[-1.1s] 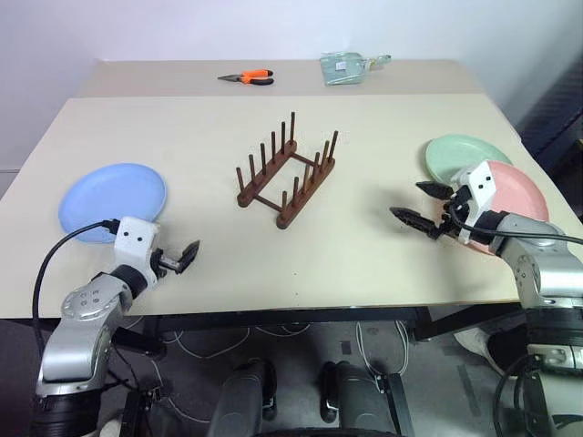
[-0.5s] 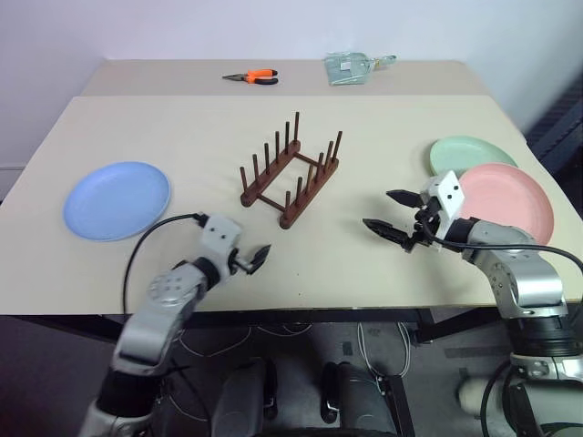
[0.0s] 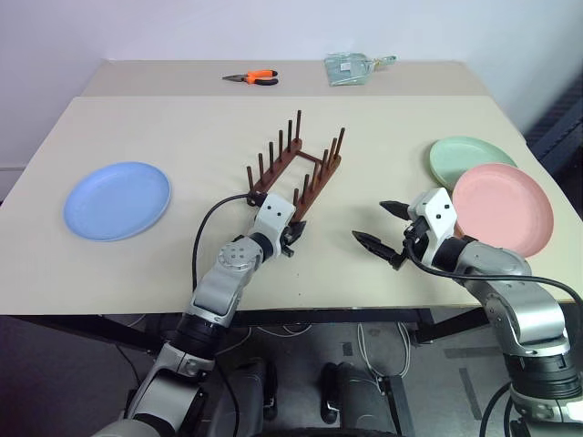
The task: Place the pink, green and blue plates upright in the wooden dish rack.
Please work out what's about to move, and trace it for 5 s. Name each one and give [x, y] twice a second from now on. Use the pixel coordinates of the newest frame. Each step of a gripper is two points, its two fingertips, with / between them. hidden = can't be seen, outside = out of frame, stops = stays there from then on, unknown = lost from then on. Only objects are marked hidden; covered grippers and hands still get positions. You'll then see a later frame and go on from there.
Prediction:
wooden dish rack: [295, 174] [316, 188] [332, 200] [332, 193] [332, 185] [331, 180] [332, 179] [336, 179] [335, 179] [335, 179] [329, 178]
pink plate: [503, 209] [498, 208] [496, 207] [496, 207] [496, 207] [495, 187] [502, 89] [400, 91] [395, 125] [390, 147] [382, 145]
left gripper: [306, 221]/[281, 206] [291, 240]/[273, 224] [284, 263]/[273, 248] [284, 243]/[274, 229] [284, 223]/[275, 211] [278, 214]/[268, 203] [262, 226]/[247, 215] [281, 232]/[267, 219] [291, 238]/[273, 219] [315, 250]/[288, 220] [328, 254]/[301, 222]
right gripper: [352, 231]/[379, 203] [380, 228]/[396, 210] [392, 231]/[394, 227] [417, 230]/[423, 226] [443, 228]/[451, 225] [458, 209]/[470, 206] [472, 122]/[491, 118] [403, 84]/[409, 82] [427, 91]/[441, 90] [467, 104]/[498, 99] [431, 189]/[452, 171]

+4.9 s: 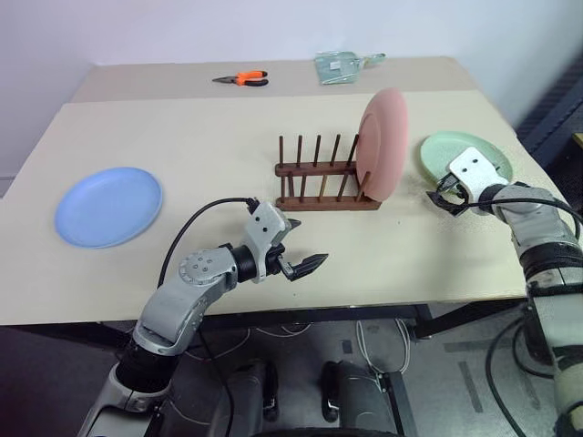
green plate: [466, 163] [483, 151] [403, 72] [346, 96] [343, 127] [342, 145] [347, 145] [346, 146] [342, 145] stops
blue plate: [108, 207] [108, 207] [108, 207] [112, 205] [110, 205] [117, 199] [140, 183] [186, 140] [215, 103] [244, 66] [275, 92]
left gripper: [329, 254]/[302, 222] [324, 253]/[297, 222] [302, 248]/[274, 220] [293, 246]/[266, 219] [286, 226]/[255, 206] [240, 193]/[210, 182] [165, 190]/[148, 183] [136, 158]/[125, 154] [108, 129]/[87, 140] [80, 100]/[49, 126] [156, 158]/[124, 165]
right gripper: [427, 192]/[451, 171] [447, 177]/[455, 170] [408, 62]/[415, 60] [351, 85]/[356, 83] [346, 94]/[365, 81] [334, 116]/[358, 87] [303, 174]/[324, 132] [279, 200]/[295, 152] [265, 168]/[278, 140] [251, 136]/[261, 128] [270, 119]/[279, 115]

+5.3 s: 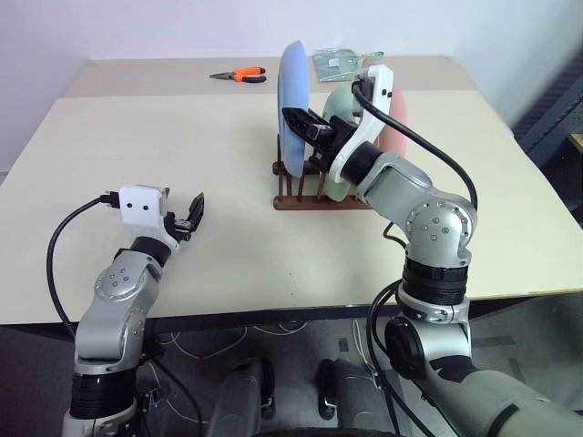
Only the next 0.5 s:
blue plate: [293, 108] [295, 134]
right gripper: [281, 109]/[289, 107] [280, 134]/[300, 99]

